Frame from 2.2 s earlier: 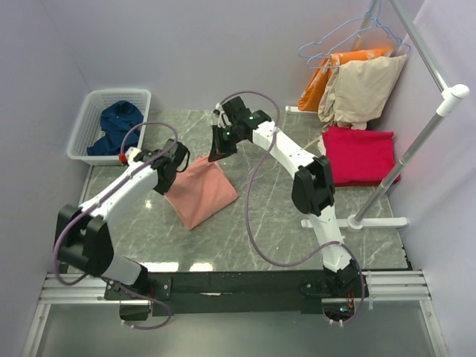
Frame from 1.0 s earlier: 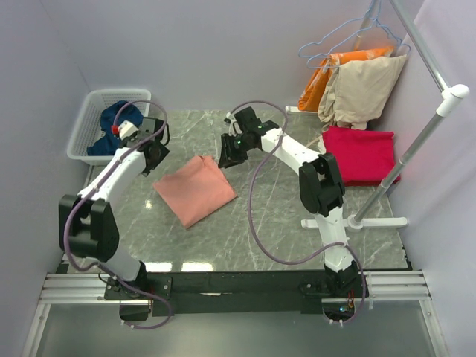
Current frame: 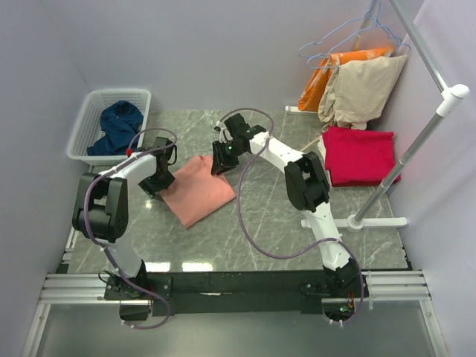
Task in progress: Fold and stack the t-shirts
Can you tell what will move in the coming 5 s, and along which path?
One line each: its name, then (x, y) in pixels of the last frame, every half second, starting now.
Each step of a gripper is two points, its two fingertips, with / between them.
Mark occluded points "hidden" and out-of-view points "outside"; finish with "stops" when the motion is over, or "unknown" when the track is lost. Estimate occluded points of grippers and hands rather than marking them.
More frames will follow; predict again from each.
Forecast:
folded pink t-shirt: (196, 190) (198, 188) (196, 191) (196, 193) (196, 193) (196, 193) (196, 193) (199, 192) (203, 190) stops
robot's left gripper: (154, 197)/(165, 188) (160, 184)/(170, 175) (165, 174)/(176, 167) (164, 162)/(176, 155) (166, 168)/(179, 161) (170, 172)/(181, 166) (171, 175)/(182, 170) (176, 171)/(187, 166) (177, 166)/(190, 161) (171, 155)/(185, 150) (170, 165)/(184, 160)
robot's right gripper: (212, 174)/(216, 174) (214, 180)/(216, 180) (216, 197)/(217, 196) (215, 166)/(220, 166) (218, 173)/(225, 172) (216, 172)/(216, 172) (216, 171)/(216, 171) (217, 165)/(217, 165) (236, 171)/(236, 171) (239, 176)/(241, 176) (238, 170)/(253, 174)

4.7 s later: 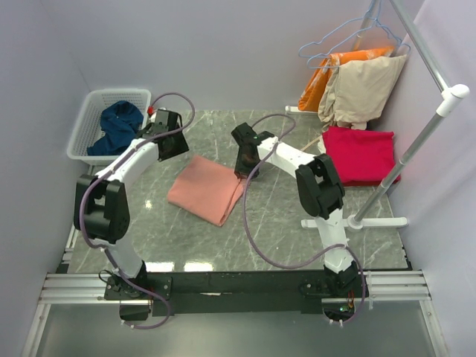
folded pink t-shirt: (206, 190) (206, 190) (206, 190) (206, 190) (206, 190) (203, 189) (201, 187) (214, 181) (243, 170) (277, 161) (326, 149)
robot's left gripper: (169, 156)/(184, 150) (170, 168)/(184, 163) (171, 172)/(185, 167) (166, 163)/(180, 157) (162, 153)/(177, 146) (160, 154)/(175, 147) (157, 151)/(172, 143) stops
robot's right gripper: (240, 177)/(247, 179) (235, 178)/(252, 182) (224, 186)/(242, 191) (221, 191)/(238, 195) (225, 196)/(243, 200) (214, 190)/(230, 194) (223, 192)/(223, 192) (236, 185)/(236, 185) (265, 174)/(265, 174) (300, 158)/(300, 158) (347, 140)/(347, 140)

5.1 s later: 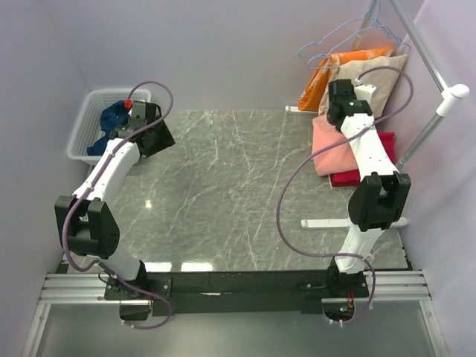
folded pink t-shirt: (338, 144) (351, 139) (368, 144) (372, 148) (373, 150) stops
robot's left gripper: (156, 151)/(171, 144) (156, 148)/(171, 141) (157, 149)/(172, 142) (157, 149)/(172, 142) (160, 150)/(175, 143) (159, 155)/(174, 148) (160, 159)/(175, 152) (163, 161)/(177, 154) stops
robot's right gripper: (357, 134)/(357, 134) (372, 132)/(372, 132) (390, 149)/(390, 149) (392, 151)/(400, 156) (391, 138)/(403, 146) (359, 148)/(373, 155) (351, 140)/(367, 145) (338, 142)/(353, 145) (347, 154)/(357, 156) (354, 160)/(355, 160) (350, 158)/(355, 159)

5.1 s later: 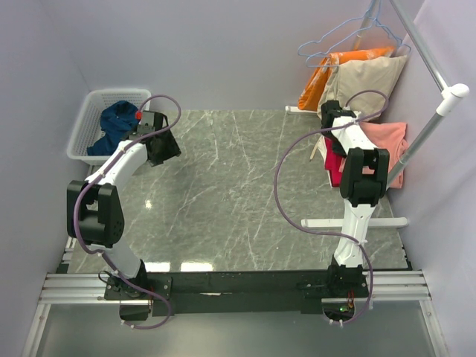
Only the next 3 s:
folded pink t-shirt: (375, 152) (375, 152) (373, 153) (377, 157) (371, 155) (366, 156) (367, 156)
robot's right gripper: (349, 158)/(354, 159) (340, 146)/(349, 147) (348, 154)/(356, 155) (362, 157)/(362, 157) (353, 151)/(353, 151) (341, 156)/(351, 156) (342, 126)/(359, 131)

